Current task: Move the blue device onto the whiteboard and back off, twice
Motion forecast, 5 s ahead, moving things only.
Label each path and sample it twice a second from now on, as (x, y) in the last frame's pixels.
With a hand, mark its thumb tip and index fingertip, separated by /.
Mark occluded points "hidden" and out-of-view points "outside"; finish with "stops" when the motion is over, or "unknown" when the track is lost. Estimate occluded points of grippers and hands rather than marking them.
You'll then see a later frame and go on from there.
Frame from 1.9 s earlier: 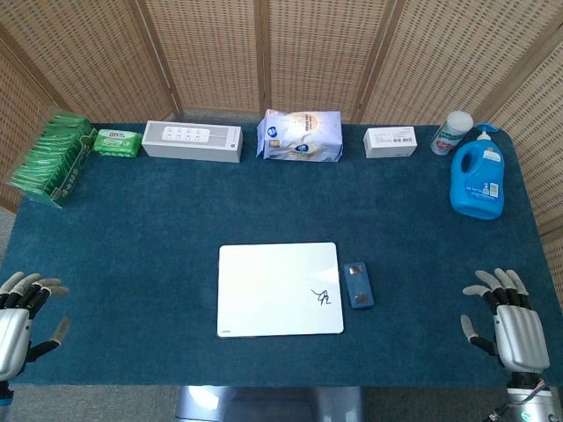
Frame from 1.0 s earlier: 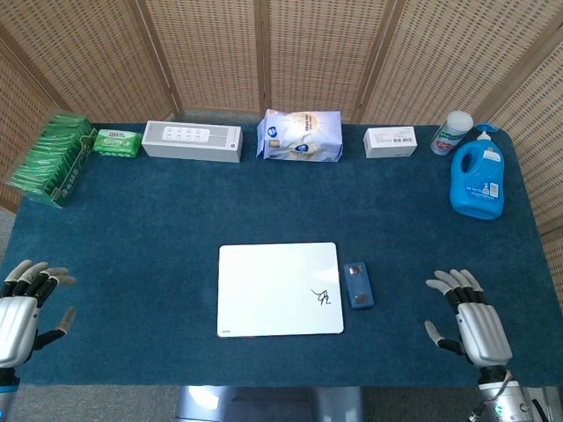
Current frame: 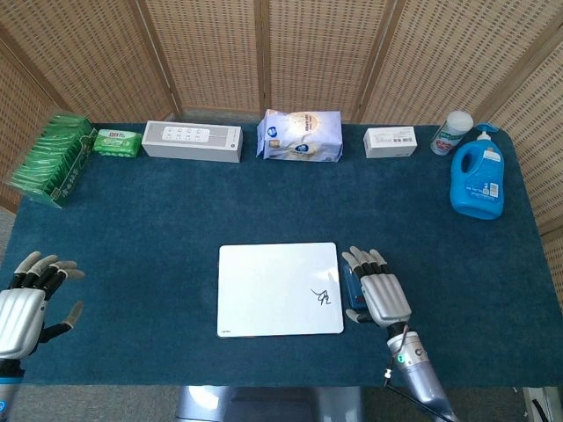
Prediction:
blue whiteboard eraser: (359, 285) (359, 285) (359, 285) (365, 283) (374, 282) (375, 283) (375, 283) (375, 283) (375, 283) (375, 283) (369, 283)
right robot hand: (347, 311)/(343, 254) (344, 307)/(339, 252) (342, 304)/(335, 250) (357, 300)/(352, 245) (384, 296)/(379, 243) (381, 306)/(377, 251) (373, 296)/(370, 263) (376, 297)/(373, 263) (378, 298)/(376, 266) (379, 297)/(376, 269) (373, 296)/(372, 269)

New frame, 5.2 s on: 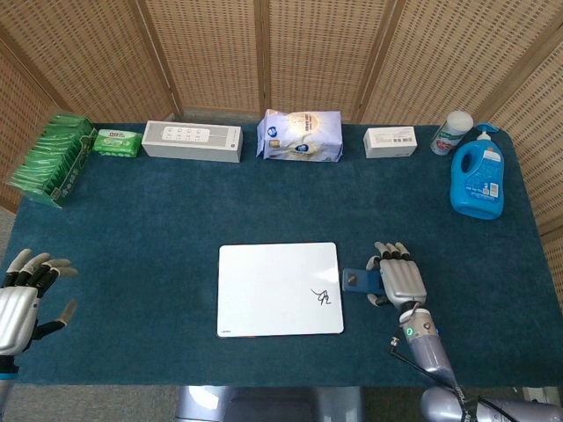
blue whiteboard eraser: (366, 282) (336, 295) (313, 296) (312, 297) (323, 301) (320, 301) (312, 295) (316, 296) (323, 300) (316, 295) (317, 296)
left robot hand: (74, 300)/(76, 273) (71, 299)/(73, 271) (61, 300)/(64, 272) (60, 301)/(62, 273) (65, 300)/(67, 272) (63, 301)/(64, 273) (59, 301)/(60, 274) (62, 301)/(64, 273) stops
right robot hand: (369, 295)/(369, 268) (342, 309)/(338, 281) (320, 309)/(313, 282) (319, 309)/(312, 282) (330, 314)/(324, 287) (327, 313)/(320, 286) (319, 307)/(311, 281) (323, 307)/(315, 282) (330, 312)/(322, 286) (322, 306)/(314, 281) (323, 308)/(315, 282)

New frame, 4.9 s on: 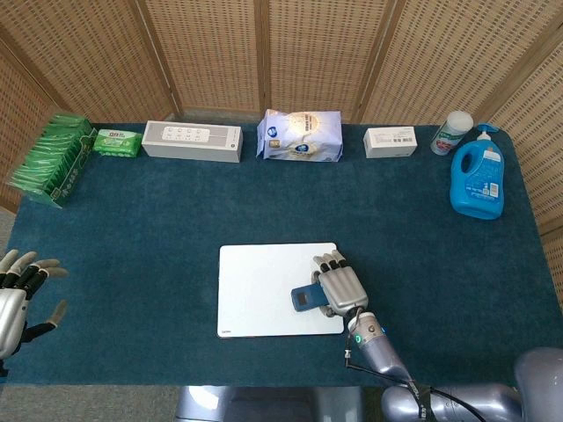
blue whiteboard eraser: (315, 295) (325, 301) (321, 292) (312, 294) (329, 302) (337, 304) (327, 297) (325, 287) (348, 278) (374, 284) (379, 287)
right robot hand: (321, 307)/(313, 281) (333, 312)/(325, 286) (328, 304)/(320, 278) (319, 305)/(311, 280) (336, 314)/(329, 288) (344, 317)/(337, 289) (334, 309)/(326, 282) (332, 299)/(324, 273) (354, 291)/(347, 264) (377, 297)/(374, 270) (384, 300)/(380, 273)

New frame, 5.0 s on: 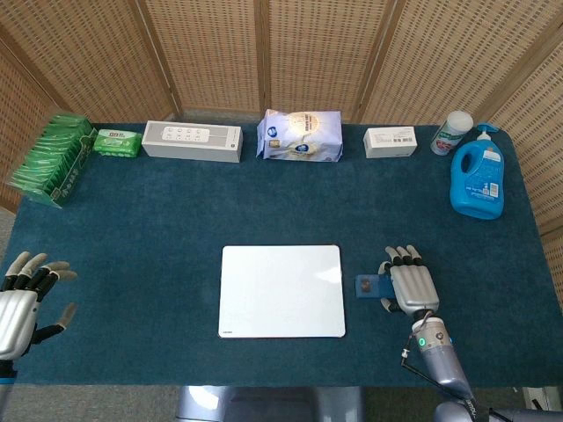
blue whiteboard eraser: (379, 287) (373, 287) (342, 295) (312, 294) (316, 304) (316, 312) (311, 302) (311, 301) (312, 312) (315, 317) (310, 313)
right robot hand: (384, 300)/(380, 273) (377, 300)/(374, 273) (348, 308)/(342, 281) (319, 305)/(311, 280) (323, 316)/(315, 290) (323, 324)/(316, 298) (317, 315)/(309, 288) (317, 313)/(309, 287) (319, 324)/(312, 298) (323, 329)/(315, 303) (318, 325)/(309, 299)

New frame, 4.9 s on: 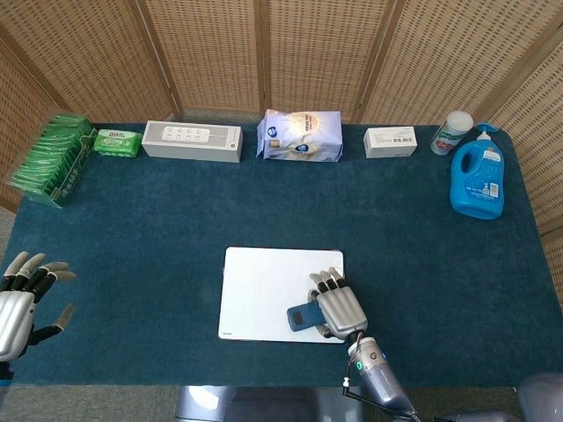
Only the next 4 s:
blue whiteboard eraser: (311, 315) (306, 309) (300, 302) (296, 295) (308, 281) (356, 271) (375, 272) stops
small whiteboard: (283, 295) (282, 294) (276, 288) stops
left robot hand: (72, 305)/(75, 276) (69, 305)/(72, 277) (64, 307)/(67, 279) (62, 308)/(64, 280) (69, 307)/(71, 279) (81, 306)/(84, 278) (85, 306)/(87, 278) (84, 307)/(87, 279) (79, 307)/(82, 279)
right robot hand: (318, 326)/(310, 300) (314, 320)/(305, 295) (308, 313)/(298, 288) (304, 305)/(295, 280) (316, 293)/(307, 267) (360, 284)/(356, 257) (378, 285)/(376, 258) (384, 288)/(380, 254) (391, 287)/(390, 240)

